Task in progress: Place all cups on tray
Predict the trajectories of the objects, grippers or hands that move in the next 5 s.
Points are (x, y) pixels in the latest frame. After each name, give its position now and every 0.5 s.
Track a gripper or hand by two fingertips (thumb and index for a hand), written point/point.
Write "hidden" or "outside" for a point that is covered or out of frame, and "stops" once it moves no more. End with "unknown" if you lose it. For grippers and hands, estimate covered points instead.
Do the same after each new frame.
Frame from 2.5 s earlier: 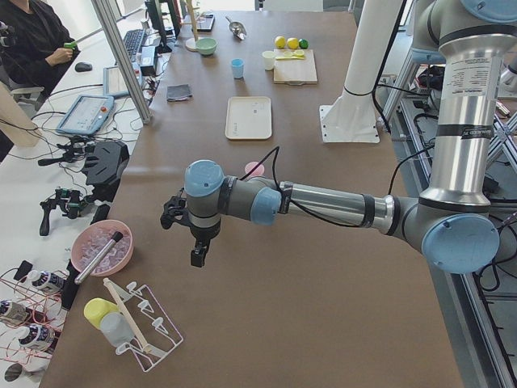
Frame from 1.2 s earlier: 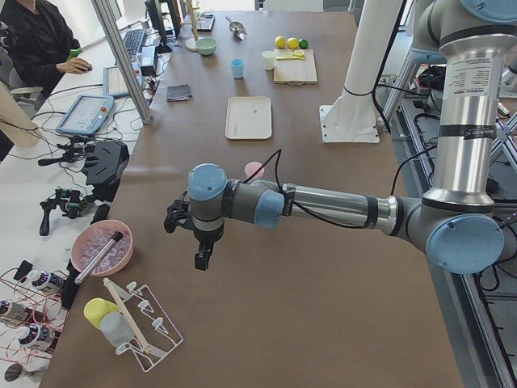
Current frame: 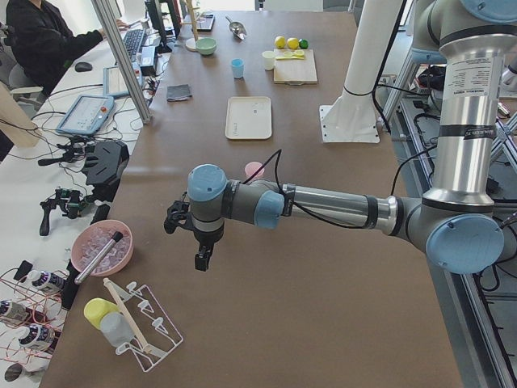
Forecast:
human hand on the left: (120, 27)/(130, 26) (85, 14)/(92, 13) (52, 2)/(58, 1) (49, 4)/(53, 2) (46, 6)/(49, 2) (44, 9)/(48, 6) (44, 12)/(51, 10) (51, 35)/(56, 35) (58, 57)/(62, 59) (63, 74)/(66, 78) outside
robot's left gripper: (205, 267)/(214, 240) (205, 266)/(214, 240) (204, 266)/(214, 239) (200, 258)/(211, 232) (196, 252)/(206, 227) (196, 249)/(203, 223) (203, 240)/(208, 214) (233, 210)/(233, 187) (243, 199)/(241, 177) (244, 194)/(243, 173) (249, 186)/(248, 167)
robot's right gripper: (263, 9)/(264, 2) (262, 9)/(264, 2) (262, 8)/(264, 2) (257, 6)/outside (256, 8)/(256, 4) (253, 27)/(253, 23) (259, 48)/(259, 43) (266, 53)/(266, 48) (268, 56)/(268, 51) (268, 59)/(268, 58) (264, 57)/(264, 57)

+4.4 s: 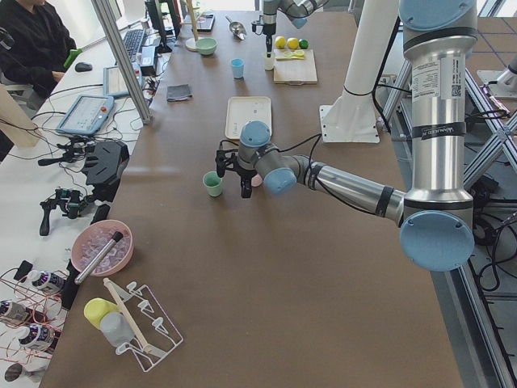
pink cup: (254, 174) (254, 174) (254, 173) (254, 169) (252, 161) (249, 135) (252, 120) (262, 114) (264, 114) (261, 119) (257, 123)
pale yellow cup: (268, 60) (263, 56) (258, 54) (258, 61) (257, 67) hidden hidden (258, 99) hidden hidden hidden
robot's left gripper: (243, 195)/(243, 174) (247, 188)/(246, 168) (254, 185)/(253, 167) (255, 180)/(254, 171) (253, 168)/(253, 168) (247, 139)/(247, 138) (254, 124)/(254, 124) (266, 118)/(266, 117) (266, 121)/(266, 120) (263, 126)/(263, 126) (258, 126)/(257, 125)
robot's right gripper: (269, 59)/(268, 56) (266, 59)/(266, 59) (258, 51)/(258, 51) (255, 55)/(255, 55) (258, 67)/(258, 66) (261, 86)/(261, 86) (256, 95)/(256, 94) (254, 93)/(255, 88) (241, 66)/(244, 60) (234, 51)/(236, 44) (233, 52)/(234, 44)

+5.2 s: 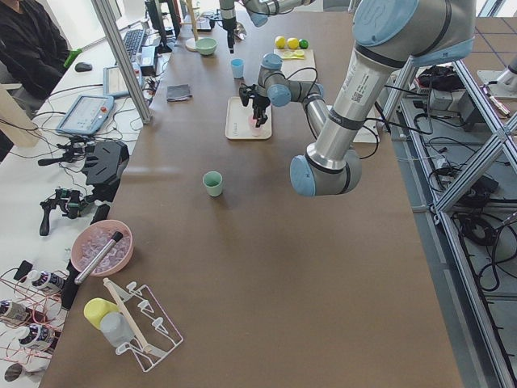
green cup: (212, 183) (212, 183) (212, 183) (212, 183) (212, 183) (212, 183) (212, 183) (212, 181) (207, 167) (208, 143) (218, 130)
blue cup: (238, 69) (238, 69) (238, 68) (238, 68) (232, 63) (232, 66) (232, 70) (232, 75) (235, 87) (237, 99) hidden
robot's left gripper: (257, 127)/(255, 121) (252, 125)/(247, 111) (233, 124)/(231, 109) (204, 131)/(204, 115) (190, 160)/(195, 143) (198, 190)/(202, 172) (206, 196)/(209, 179) (213, 191)/(215, 180) (207, 174)/(207, 173) (208, 151)/(208, 150) (218, 136)/(218, 135)
robot's right gripper: (233, 54)/(234, 45) (237, 62)/(237, 53) (240, 67)/(240, 61) (239, 65)/(239, 64) (233, 60)/(233, 60) (233, 63)/(233, 63) (233, 69)/(233, 68) (233, 72)/(233, 72) (236, 86)/(236, 85) (238, 97)/(238, 97) (228, 88)/(230, 83)

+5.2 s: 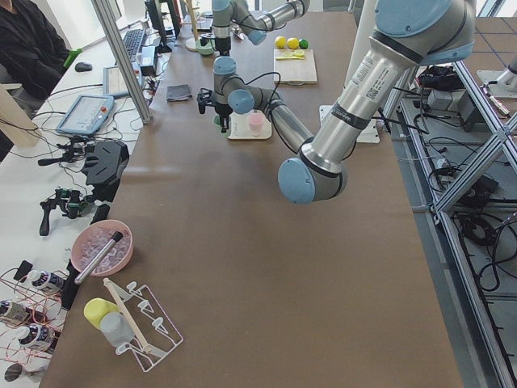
green cup: (222, 125) (227, 125) (232, 124) (237, 124) hidden (237, 124) stops
robot's left gripper: (223, 133)/(223, 132) (234, 127)/(234, 126) (238, 127)/(238, 126) (227, 122)/(225, 110) (210, 143)/(210, 125) (201, 183)/(201, 164) (204, 230)/(207, 206) (208, 251)/(211, 224) (209, 261)/(212, 233) (212, 265)/(215, 236) (212, 266)/(215, 238)
robot's right gripper: (223, 79)/(227, 73) (220, 60)/(223, 55) (224, 49)/(227, 44) (235, 40)/(236, 35) (236, 36)/(235, 29) (239, 28)/(238, 21) (247, 13)/(247, 6) (256, 3)/outside stops

